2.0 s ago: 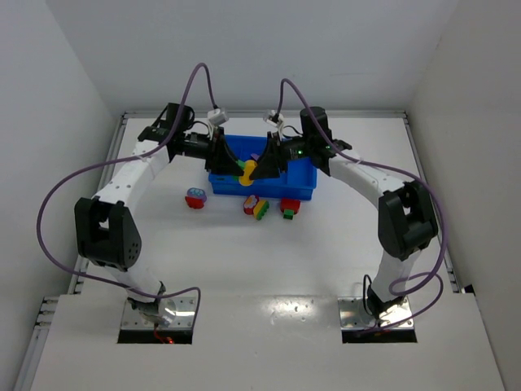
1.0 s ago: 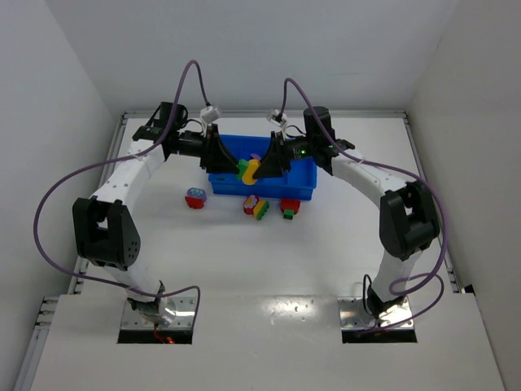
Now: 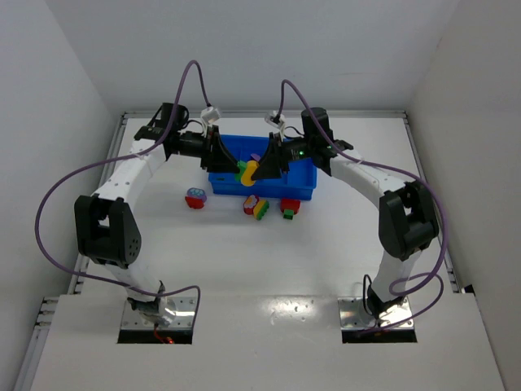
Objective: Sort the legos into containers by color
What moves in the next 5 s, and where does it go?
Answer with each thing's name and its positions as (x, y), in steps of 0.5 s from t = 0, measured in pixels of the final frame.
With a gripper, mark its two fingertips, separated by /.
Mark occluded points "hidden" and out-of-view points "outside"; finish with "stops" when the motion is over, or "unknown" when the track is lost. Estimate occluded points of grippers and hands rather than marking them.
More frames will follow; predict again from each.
green square brick: (240, 170) (237, 168) (221, 148) (220, 153) (228, 175) stops
yellow oval brick: (249, 173) (248, 173) (258, 178) (266, 170) (276, 157) (279, 161) (274, 175) stops
robot's left gripper: (239, 165)/(240, 170) (237, 163)/(237, 167) (219, 145)/(222, 148) (220, 150)/(225, 152) (216, 149)/(231, 154) (192, 140)/(210, 136) (212, 155)/(228, 163) (254, 198)/(270, 205) (286, 207)/(305, 213) (280, 212)/(298, 217) (276, 214)/(292, 217)
robot's right gripper: (251, 177)/(251, 172) (251, 177)/(252, 172) (261, 183)/(262, 179) (268, 174)/(271, 170) (276, 159)/(281, 155) (277, 165)/(288, 157) (277, 164)/(290, 152) (323, 161)/(344, 153) (347, 177)/(370, 172) stops

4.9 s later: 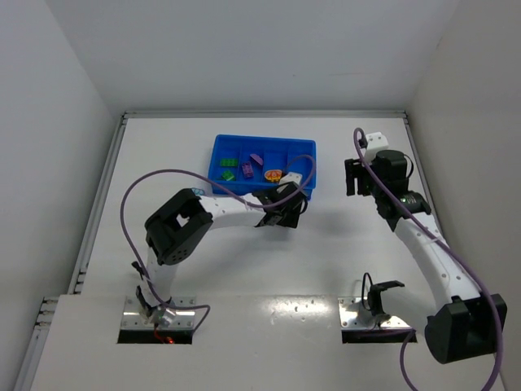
red rectangular brick: hidden hidden hidden hidden hidden (280, 200) (283, 188) (284, 178) (287, 160) (294, 151) (299, 151)
red curved brick: hidden hidden hidden hidden hidden (277, 202) (281, 190) (282, 181) (288, 162) (299, 151) (305, 151)
robot's left gripper: (276, 215)/(292, 219) (280, 212)/(296, 216) (284, 207)/(297, 210) (283, 209)/(292, 212) (263, 206)/(270, 213) (262, 202)/(268, 211) (271, 186)/(278, 195) (269, 186)/(276, 195) (263, 194)/(270, 202) (255, 165)/(264, 170) (220, 154)/(229, 154)
robot's right gripper: (347, 179)/(370, 175) (347, 181)/(369, 177) (344, 184)/(367, 179) (341, 187)/(365, 181) (307, 192)/(322, 187) (292, 176)/(294, 176) (285, 184)/(289, 182) (281, 183)/(282, 182) (292, 152)/(294, 151) (296, 152)/(300, 151) (304, 151)/(308, 149)

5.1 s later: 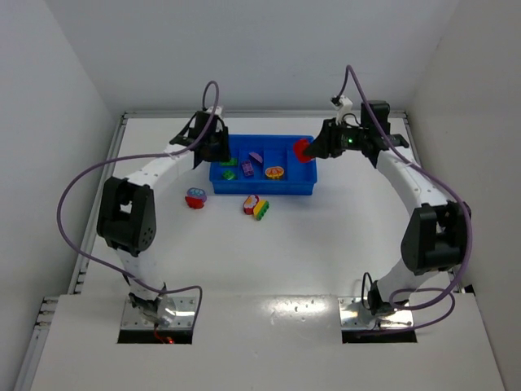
red rectangular brick: (300, 151) (298, 152) (292, 155) (279, 158) (270, 163) (268, 165) (264, 166) (257, 170) (249, 156) (268, 153) (286, 154)
red curved brick: (306, 151) (304, 152) (297, 155) (285, 159) (276, 165) (275, 168) (284, 163) (297, 153) (303, 157) (298, 169) (295, 175)
robot's left gripper: (221, 156)/(230, 156) (222, 162)/(234, 162) (237, 158)/(250, 160) (257, 167)/(258, 170) (264, 168)/(265, 172) (266, 167)/(266, 169) (266, 170)/(266, 172) (254, 174)/(257, 176) (239, 152)/(245, 155) (252, 146)/(260, 149) (285, 145)/(292, 149)
robot's right gripper: (305, 151)/(309, 150) (305, 152)/(309, 150) (297, 155)/(300, 154) (282, 158)/(283, 158) (274, 164)/(275, 164) (271, 167)/(271, 166) (275, 164)/(275, 163) (298, 150)/(303, 148) (300, 161)/(307, 158) (295, 163)/(312, 157) (336, 135)/(367, 129)

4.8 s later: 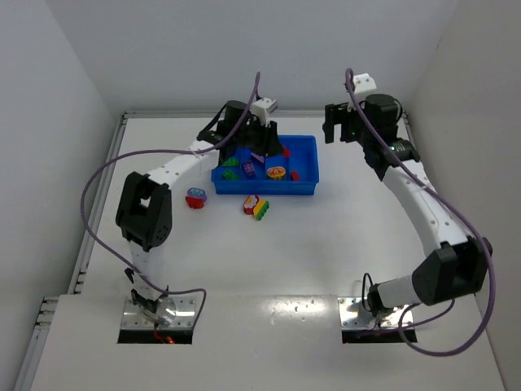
red rectangular brick: (282, 152) (295, 158) (299, 165) (301, 165) (301, 165) hidden hidden hidden hidden hidden hidden
purple oval brick: (196, 194) (196, 194) (196, 194) (196, 194) (196, 194) (196, 194) (196, 194) (196, 194) (196, 194) (198, 193) (191, 162)
red rounded brick: (195, 202) hidden hidden (195, 202) (195, 202) (195, 202) (195, 202) (195, 202) (195, 202) (197, 200) (192, 169)
robot's left gripper: (277, 147)/(284, 150) (298, 152)/(304, 156) (289, 149)/(308, 159) (261, 86)/(281, 93) (185, 139)/(210, 141) (177, 192)/(202, 193) (182, 185)/(207, 187) (187, 188)/(210, 192) (190, 195)/(209, 198) (191, 194)/(208, 195) (183, 165)/(197, 154)
robot's right gripper: (324, 127)/(353, 120) (343, 149)/(374, 144) (343, 151)/(373, 146) (328, 159)/(353, 150) (275, 198)/(285, 180) (265, 200)/(275, 182) (268, 198)/(279, 180) (271, 197)/(282, 178) (271, 196)/(283, 177) (272, 195)/(284, 176) (249, 177)/(265, 163)

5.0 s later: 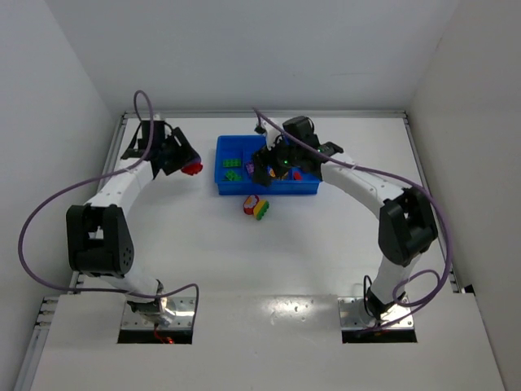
purple oval brick: (191, 161) (193, 149) (195, 147) (199, 148) (203, 151) (200, 144) (187, 130) (215, 142) (250, 149) (255, 144) (256, 147)
red rounded brick: (192, 169) (196, 155) (199, 152) (203, 152) (207, 155) (207, 159) (206, 167) (266, 158) (308, 164) (312, 164) (308, 174)
robot's left gripper: (182, 166)/(197, 156) (187, 155)/(198, 141) (189, 152)/(200, 137) (196, 152)/(207, 138) (200, 155)/(212, 142) (200, 155)/(211, 142) (182, 137)/(192, 123) (206, 150)/(219, 138) (241, 152)/(256, 144) (246, 146)/(261, 139) (248, 147)/(263, 141)
robot's right gripper: (252, 179)/(267, 165) (221, 159)/(237, 157) (206, 155)/(221, 155) (198, 164)/(214, 163) (203, 161)/(211, 160) (205, 161)/(211, 160) (206, 169)/(212, 166) (261, 157)/(269, 154) (302, 165)/(311, 164) (304, 163)/(312, 164) (297, 152)/(319, 156)

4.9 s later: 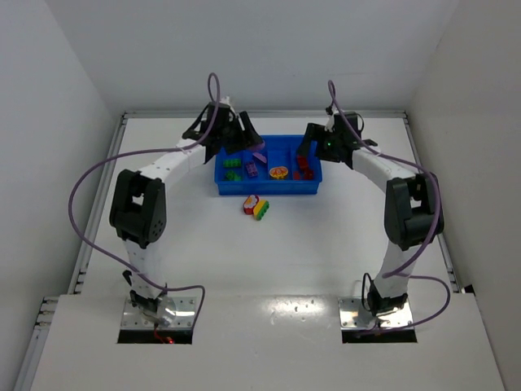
purple oval brick: (256, 145) (258, 160) (256, 165) (256, 164) (256, 164) (256, 164) (256, 164) (257, 162) (257, 159) stops
robot's left gripper: (247, 147)/(262, 141) (249, 160)/(265, 155) (246, 159)/(270, 157) (247, 180)/(253, 205) (250, 205)/(243, 233) (261, 199)/(252, 225) (263, 198)/(252, 222) (263, 197)/(252, 220) (263, 199)/(251, 221) (257, 195)/(247, 217) (254, 199)/(247, 215)
robot's right gripper: (297, 152)/(319, 156) (300, 138)/(322, 141) (301, 147)/(324, 149) (310, 159)/(333, 156) (318, 163)/(342, 160) (324, 165)/(348, 162) (326, 165)/(350, 165) (329, 165)/(352, 165) (332, 163)/(355, 164) stops

